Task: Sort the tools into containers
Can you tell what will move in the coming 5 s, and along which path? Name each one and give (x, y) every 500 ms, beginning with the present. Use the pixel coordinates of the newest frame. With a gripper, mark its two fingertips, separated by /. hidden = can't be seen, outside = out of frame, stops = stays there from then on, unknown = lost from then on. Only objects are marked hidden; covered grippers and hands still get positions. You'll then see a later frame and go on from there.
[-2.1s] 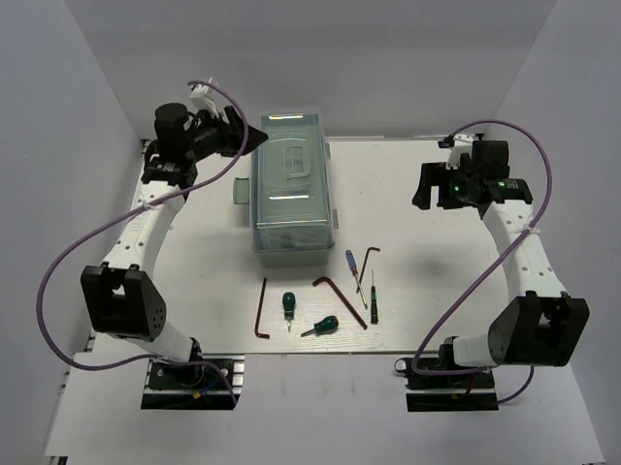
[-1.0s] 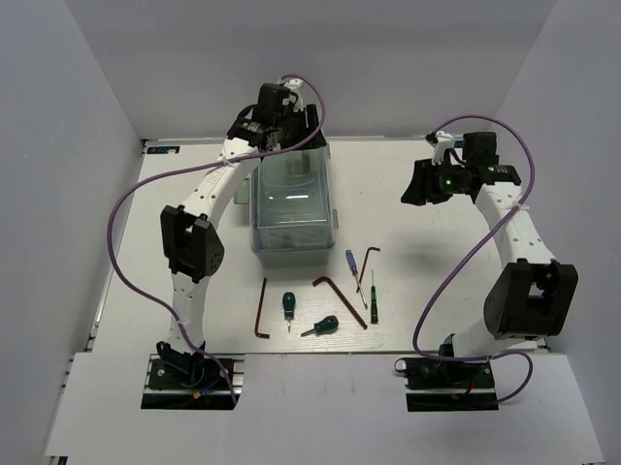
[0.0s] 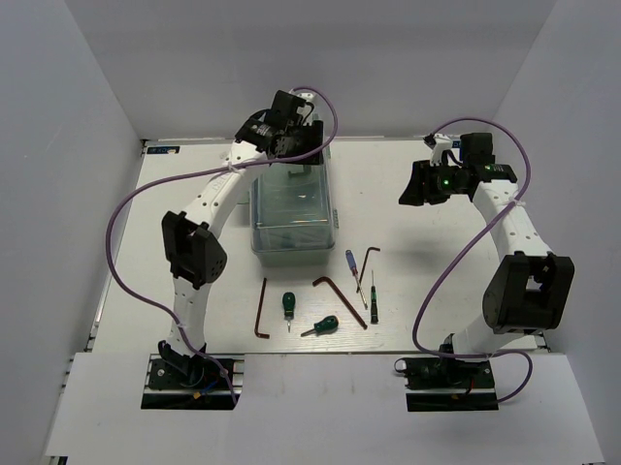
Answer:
robot's left gripper: (304, 161)/(323, 162) (313, 162)/(329, 162) (314, 167)/(327, 165) (314, 161)/(326, 158) (302, 155)/(317, 152) (308, 161)/(323, 158) (312, 169)/(324, 167) (315, 170)/(323, 169) (319, 169)/(326, 168) stops
robot's right gripper: (400, 201)/(412, 199) (388, 179)/(399, 177) (351, 149)/(359, 150) (340, 143)/(348, 143) (340, 146)/(347, 146) (330, 161)/(336, 161) (330, 164)/(336, 164) (331, 165)/(336, 165) (333, 165)/(337, 165) stops

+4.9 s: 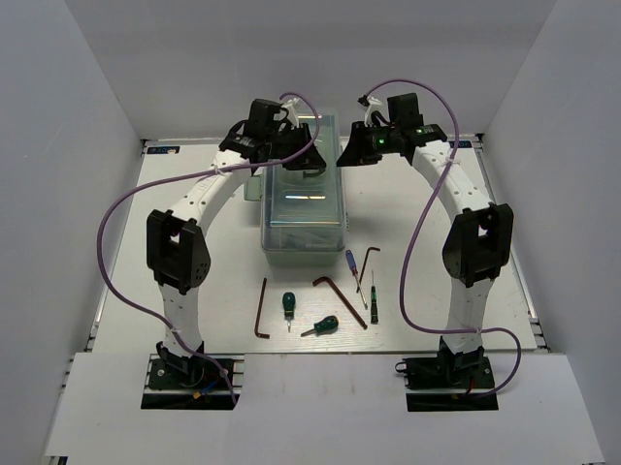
green toolbox with clear lid: (303, 187) (303, 188) (303, 188) (301, 190) (299, 192) (297, 193) (297, 193) (297, 193) (302, 191) (310, 182) (329, 178)
robot's left gripper: (322, 167)/(327, 166) (318, 168)/(323, 167) (317, 167)/(321, 165) (313, 171)/(315, 168) (311, 171)/(312, 168) (311, 173)/(312, 170) (311, 173)/(312, 170) (311, 173)/(312, 170) (274, 131)/(289, 124) (243, 226)/(258, 213) (247, 213)/(260, 201)
robot's right gripper: (335, 165)/(339, 165) (334, 166)/(337, 166) (334, 166)/(337, 166) (330, 170)/(335, 169) (326, 171)/(334, 169) (322, 167)/(330, 165) (314, 164)/(322, 164) (305, 165)/(308, 166) (307, 158)/(310, 159) (325, 140)/(327, 141) (355, 137)/(358, 138)

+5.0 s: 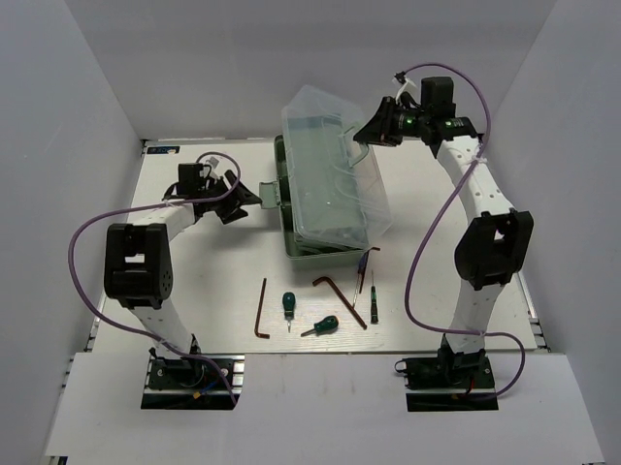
green toolbox with clear lid: (329, 178) (330, 178) (333, 176) (333, 175) (333, 173) (339, 176) (345, 194) stops
thin black and green screwdriver: (374, 300) (374, 300) (374, 300) (374, 300) (374, 300) (374, 303) (374, 321) stops
blue-handled screwdriver: (360, 276) (360, 276) (360, 276) (360, 276) (360, 276) (359, 290) (362, 320) (363, 325) stops
small brown hex key: (367, 267) (367, 267) (367, 267) (367, 267) (367, 267) (369, 280) (365, 312) (364, 318) stops
robot's left gripper: (247, 213)/(260, 201) (262, 206)/(268, 197) (269, 194)/(269, 193) (255, 178)/(255, 178) (242, 179)/(242, 178) (238, 181)/(243, 170) (217, 161)/(222, 160) (224, 221)/(237, 217) (228, 209)/(243, 204) (233, 201)/(248, 197) (245, 204)/(260, 202)
robot's right gripper: (355, 137)/(358, 138) (357, 139)/(359, 140) (365, 137)/(368, 137) (416, 151)/(418, 152) (423, 149)/(446, 151) (436, 150)/(436, 150) (368, 239)/(374, 229) (367, 215)/(379, 204) (396, 186)/(419, 176) (418, 188)/(445, 186) (417, 190)/(426, 190)

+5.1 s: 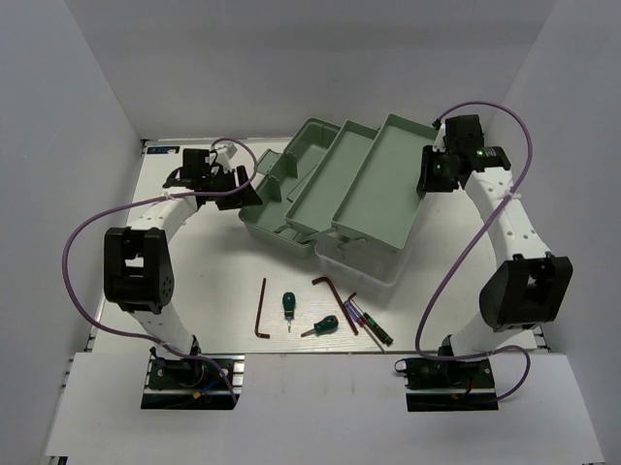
green toolbox with clear lid: (342, 197) (339, 184) (341, 173) stops
thin black and green screwdriver: (374, 325) (374, 325) (374, 325) (374, 325) (374, 325) (374, 325) (374, 325) (375, 324) (380, 319) (374, 303) (329, 257)
robot's left gripper: (246, 205)/(261, 202) (256, 209)/(271, 207) (260, 208)/(276, 206) (258, 202)/(275, 199) (246, 196)/(247, 197) (236, 269)/(256, 269) (246, 291)/(265, 288) (251, 297)/(272, 296) (258, 290)/(278, 289) (262, 281)/(282, 280) (268, 271)/(285, 271)
robot's right gripper: (418, 189)/(426, 189) (418, 166)/(421, 166) (410, 145)/(416, 145) (403, 126)/(426, 121) (395, 207)/(395, 207) (376, 321)/(374, 310) (371, 321)/(372, 310) (373, 326)/(374, 314) (370, 311)/(372, 306) (368, 306)/(368, 306) (319, 251)/(319, 251)

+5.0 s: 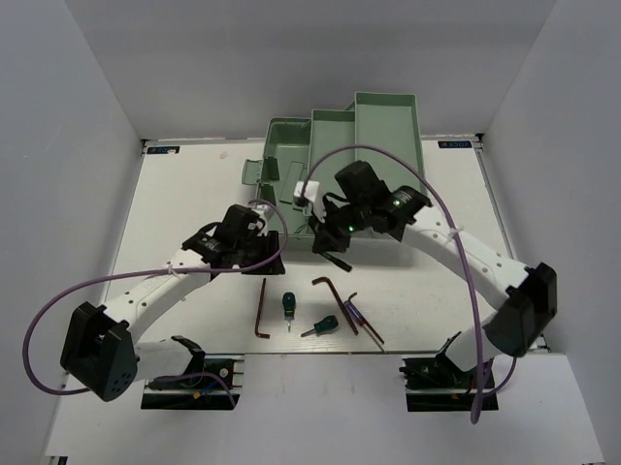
thin black and green screwdriver: (328, 256) (278, 214) (284, 209) stops
robot's left gripper: (269, 270)/(284, 271) (263, 261)/(274, 261) (262, 262)/(277, 261) (278, 258)/(284, 258) (279, 262)/(297, 262) (276, 261)/(295, 260) (273, 263)/(292, 262) (273, 262)/(292, 261) (272, 263)/(291, 262) (271, 263)/(290, 263) (267, 262)/(286, 262)
robot's right gripper: (313, 248)/(313, 248) (265, 192)/(265, 192) (277, 186)/(284, 179) (340, 231)/(340, 231) (365, 305)/(366, 301) (358, 315)/(359, 312) (354, 318)/(355, 315) (355, 314)/(356, 310) (354, 316)/(355, 312) (353, 318)/(354, 312) (351, 323)/(354, 315)

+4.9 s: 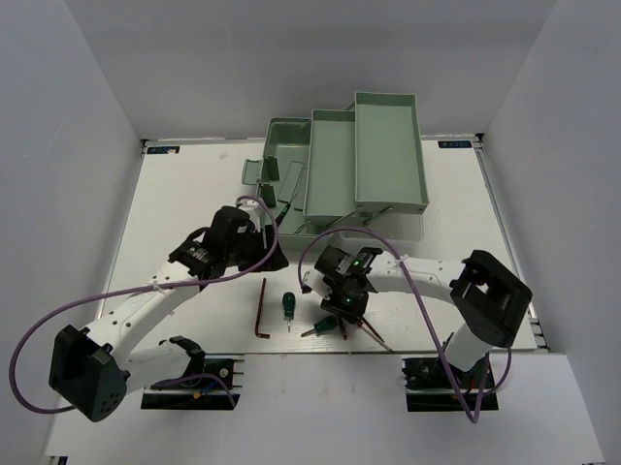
blue-handled screwdriver: (367, 330) (369, 325) (349, 295) (298, 235) (291, 208) (291, 200) stops
medium brown hex key: (260, 311) (260, 311) (260, 311) (260, 311) (260, 311) (260, 311) (261, 310) (270, 280) (302, 203) (322, 172) (323, 174)
robot's left gripper: (268, 263)/(287, 263) (266, 263)/(285, 263) (258, 278)/(280, 275) (251, 288)/(273, 285) (250, 295)/(271, 291) (255, 300)/(267, 298) (263, 301)/(263, 301) (266, 275)/(266, 275) (302, 187)/(302, 187) (322, 148)/(322, 148) (304, 157)/(327, 157)
robot's right gripper: (351, 322)/(353, 314) (352, 320)/(353, 316) (336, 293)/(338, 289) (284, 223)/(286, 220) (278, 180)/(282, 178) (280, 170)/(294, 165) (311, 182)/(319, 177) (327, 221)/(329, 214) (350, 262)/(350, 262) (362, 288)/(362, 284) (339, 300)/(341, 294)

